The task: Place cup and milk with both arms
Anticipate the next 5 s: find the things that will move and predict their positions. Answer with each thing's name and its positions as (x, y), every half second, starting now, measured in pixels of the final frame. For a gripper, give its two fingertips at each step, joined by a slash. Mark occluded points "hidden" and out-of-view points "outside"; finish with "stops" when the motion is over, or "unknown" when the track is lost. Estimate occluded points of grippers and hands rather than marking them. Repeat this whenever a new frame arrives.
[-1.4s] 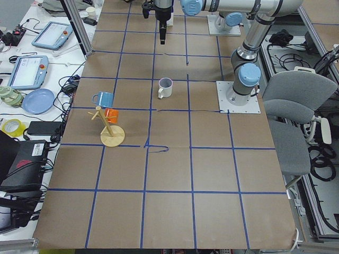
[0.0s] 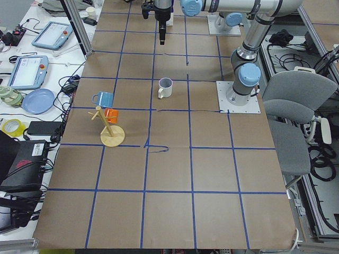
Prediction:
white mug: (165, 88) (165, 88) (165, 88) (165, 88) (165, 88) (165, 88) (165, 88) (165, 88) (165, 88) (164, 86) (151, 68)
robot's left gripper: (163, 45)/(163, 34) (163, 45)/(163, 35) (163, 45)/(163, 35) (161, 51)/(160, 40) (165, 69)/(161, 58) (169, 86)/(164, 75) (172, 92)/(167, 82) (170, 95)/(165, 85) (169, 94)/(166, 88) (164, 89)/(164, 88) (150, 69)/(150, 68)

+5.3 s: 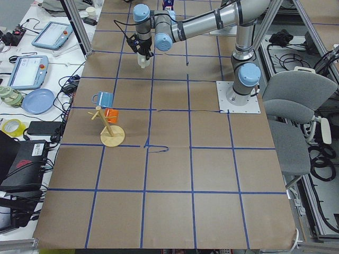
white mug: (144, 58) (146, 54) (149, 51) stops
blue and white milk carton: (168, 13) (168, 13) (168, 13) (168, 13) (168, 13) (168, 13) (168, 13) (167, 14) (160, 18) (152, 22) (146, 27)
robot's left gripper: (149, 60)/(148, 60) (152, 52)/(152, 51) (154, 50)/(154, 49) (156, 48)/(153, 44) (153, 44)/(147, 35) (147, 42)/(145, 31) (148, 48)/(147, 37) (158, 51)/(156, 40) (161, 53)/(159, 42) stops
robot's right gripper: outside outside outside outside outside outside (171, 4)/outside (171, 6)/(171, 2) (169, 4)/(169, 2) (161, 9)/(162, 7) (149, 20)/(149, 18)

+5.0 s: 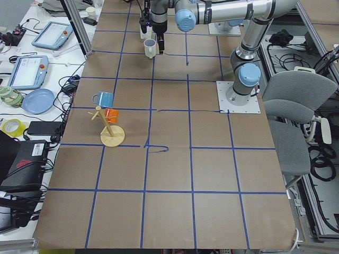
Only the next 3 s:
blue and white milk carton: (146, 26) (147, 30) (149, 33) stops
robot's right gripper: (149, 20)/(149, 18) (151, 27)/(151, 24) (152, 28)/(152, 25) (150, 17)/(152, 10) (156, 2)/outside outside outside

